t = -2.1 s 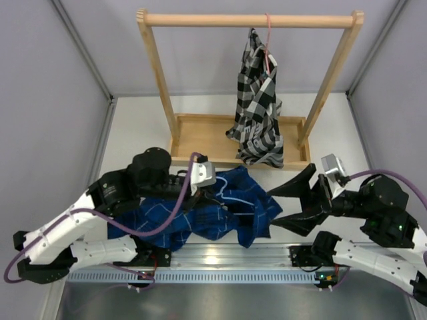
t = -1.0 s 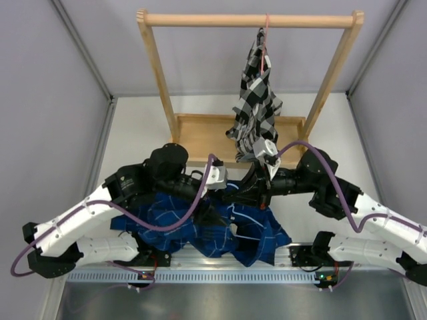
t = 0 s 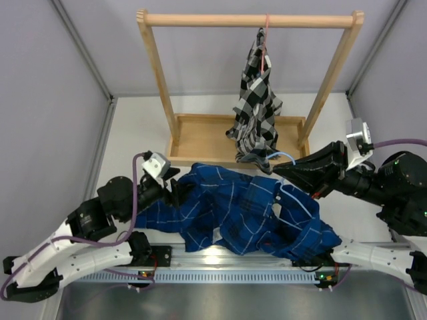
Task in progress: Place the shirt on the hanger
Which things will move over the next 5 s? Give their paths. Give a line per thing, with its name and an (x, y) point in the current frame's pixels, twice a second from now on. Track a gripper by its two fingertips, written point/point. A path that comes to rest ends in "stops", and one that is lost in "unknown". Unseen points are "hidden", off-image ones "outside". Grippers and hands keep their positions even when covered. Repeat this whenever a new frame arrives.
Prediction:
blue plaid shirt: (242, 213) (229, 189) (228, 178) (228, 190) (228, 206) (230, 209) (231, 209) (229, 209) (229, 209) (230, 208) (230, 200)
light blue hanger: (280, 203) (267, 179) (260, 163) (253, 170) (244, 193) (245, 197) (245, 193) (244, 195) (242, 197) (244, 194) (241, 177)
robot's left gripper: (181, 171)/(194, 183) (149, 128)/(149, 128) (161, 125)/(162, 125) (169, 133)/(193, 142) (216, 146)/(217, 176) (226, 173)/(215, 197) (226, 180)/(223, 188) (220, 188)/(220, 189) (218, 191)/(218, 192) (219, 188)/(218, 189) (167, 126)/(186, 154)
robot's right gripper: (273, 167)/(273, 167) (286, 151)/(286, 150) (276, 143)/(276, 142) (262, 143)/(262, 143) (247, 173)/(247, 173) (247, 178)/(247, 177) (248, 171)/(248, 171) (254, 189)/(262, 157) (277, 218)/(280, 187) (265, 207)/(265, 206) (261, 194)/(261, 193)

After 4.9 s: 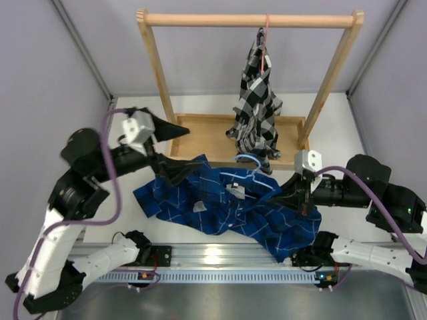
blue plaid shirt: (231, 206) (224, 162) (235, 109) (228, 136) (224, 138) (213, 137) stops
light blue hanger: (243, 186) (228, 114) (264, 48) (238, 80) (234, 77) (215, 64) (207, 64) (209, 70) stops
robot's left gripper: (188, 131)/(201, 161) (101, 150)/(128, 157) (122, 170)/(147, 175) (123, 170)/(148, 175) (120, 170)/(145, 172) (106, 170)/(132, 162) (108, 170)/(134, 162) (105, 171)/(130, 160) (112, 171)/(137, 161) (120, 170)/(145, 163) (120, 172)/(145, 166)
robot's right gripper: (264, 198)/(264, 197) (247, 132)/(247, 132) (286, 69)/(286, 68) (246, 106)/(247, 105) (232, 100)/(233, 100) (202, 69)/(203, 69) (201, 73)/(202, 73) (188, 103)/(218, 98) (290, 125)/(323, 120) (298, 159)/(329, 159) (311, 161)/(341, 163)

